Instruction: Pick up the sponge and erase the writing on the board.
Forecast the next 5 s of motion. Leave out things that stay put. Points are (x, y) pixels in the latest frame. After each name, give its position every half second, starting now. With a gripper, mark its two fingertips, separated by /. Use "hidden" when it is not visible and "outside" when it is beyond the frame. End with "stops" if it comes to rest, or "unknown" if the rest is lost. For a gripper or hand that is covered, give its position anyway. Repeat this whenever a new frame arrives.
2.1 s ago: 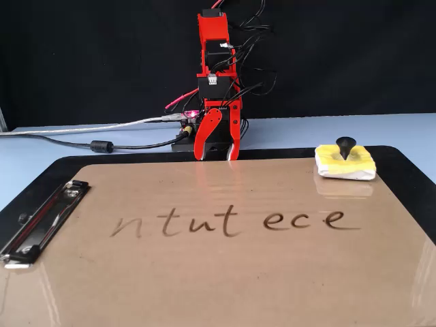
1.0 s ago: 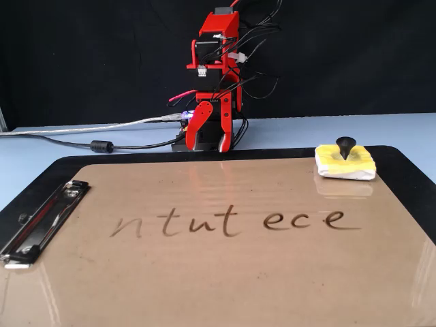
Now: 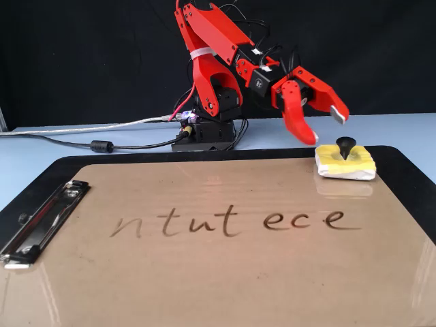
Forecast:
yellow and white sponge with black knob: (345, 161) (345, 161) (345, 161) (345, 161) (346, 161) (349, 163) (331, 163) (291, 165) (247, 164) (207, 175) (168, 195)
red robot gripper: (315, 142)/(344, 123) (352, 146)/(374, 126) (369, 151)/(389, 134) (349, 164)/(368, 151) (361, 168)/(377, 156) (375, 167)/(386, 157) (350, 163)/(357, 158) (304, 166)/(312, 163) (250, 167)/(261, 167) (200, 178)/(213, 181) (152, 199)/(166, 203)

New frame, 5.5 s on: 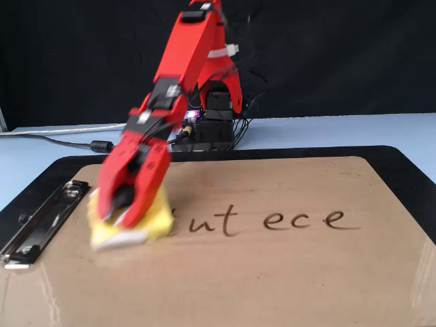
yellow and white sponge with black knob: (129, 215) (122, 221) (132, 212) (147, 193) (153, 192) (197, 193) (195, 216) (191, 192) (183, 195) (173, 210) (173, 220)
red robot gripper: (105, 219)/(120, 225) (96, 226)/(109, 230) (109, 216)/(121, 220) (125, 198)/(138, 201) (132, 196)/(143, 199) (180, 200)/(192, 200) (177, 222)/(191, 223) (177, 199)/(189, 199) (168, 199)/(180, 201) (154, 214)/(168, 216) (153, 228)/(167, 229)

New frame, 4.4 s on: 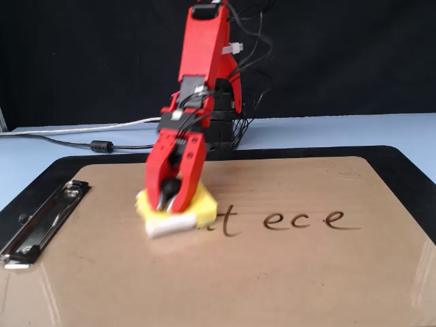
yellow and white sponge with black knob: (176, 206) (161, 225) (217, 200) (217, 186) (205, 224) (226, 219) (242, 216) (232, 225) (219, 220) (215, 200) (237, 189)
red robot gripper: (157, 210)/(171, 211) (141, 233)/(155, 235) (203, 206)/(216, 206) (206, 193)/(218, 193) (190, 231)/(204, 232) (214, 225)/(229, 226) (235, 224)/(249, 223) (225, 231)/(240, 232) (211, 226)/(226, 228) (207, 210)/(221, 211) (232, 197)/(245, 197)

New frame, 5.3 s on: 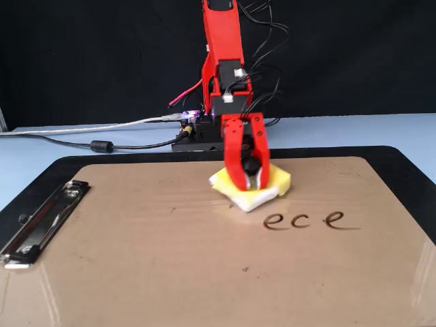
yellow and white sponge with black knob: (250, 182) (265, 196) (280, 211) (292, 221) (301, 209) (308, 198) (302, 191) (318, 200) (347, 207) (351, 199) (350, 197)
red robot gripper: (247, 189)/(260, 188) (264, 204)/(277, 202) (281, 220)/(295, 217) (293, 229)/(307, 225) (306, 217)/(320, 213) (315, 206)/(328, 201) (308, 200)/(321, 195) (326, 209)/(339, 205) (358, 217)/(372, 211) (361, 208)/(376, 201) (360, 206)/(375, 200)

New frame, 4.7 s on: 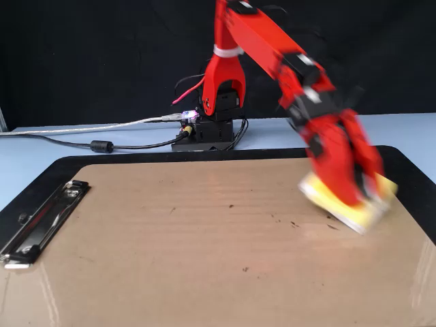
yellow and white sponge with black knob: (349, 196) (350, 198) (325, 183) (287, 184) (247, 189) (247, 189) (271, 186) (296, 183) (301, 177) (272, 177) (235, 179)
red robot gripper: (358, 204)/(373, 198) (361, 207)/(376, 201) (334, 192)/(347, 186) (293, 194)/(306, 189) (250, 201)/(264, 199) (249, 201)/(263, 199) (276, 197)/(290, 194) (304, 193)/(317, 189) (311, 187)/(324, 182) (278, 187)/(290, 184) (235, 189)/(247, 188)

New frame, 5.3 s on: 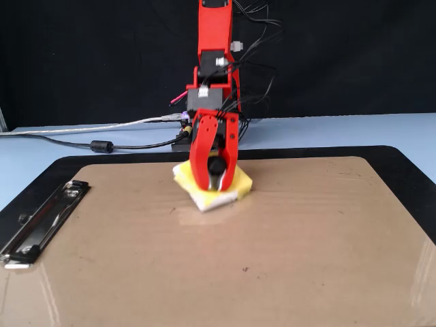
yellow and white sponge with black knob: (213, 181) (187, 184) (153, 200) (217, 184) (281, 169) (333, 154) (338, 155) (329, 150) (330, 152) (334, 156) (337, 159)
red robot gripper: (208, 189)/(221, 190) (176, 191)/(189, 193) (137, 209)/(151, 213) (209, 194)/(222, 194) (282, 179)/(294, 175) (340, 164)/(351, 157) (349, 161)/(361, 152) (313, 174)/(343, 162) (274, 159)/(308, 150) (238, 136)/(270, 133) (208, 117)/(239, 119)

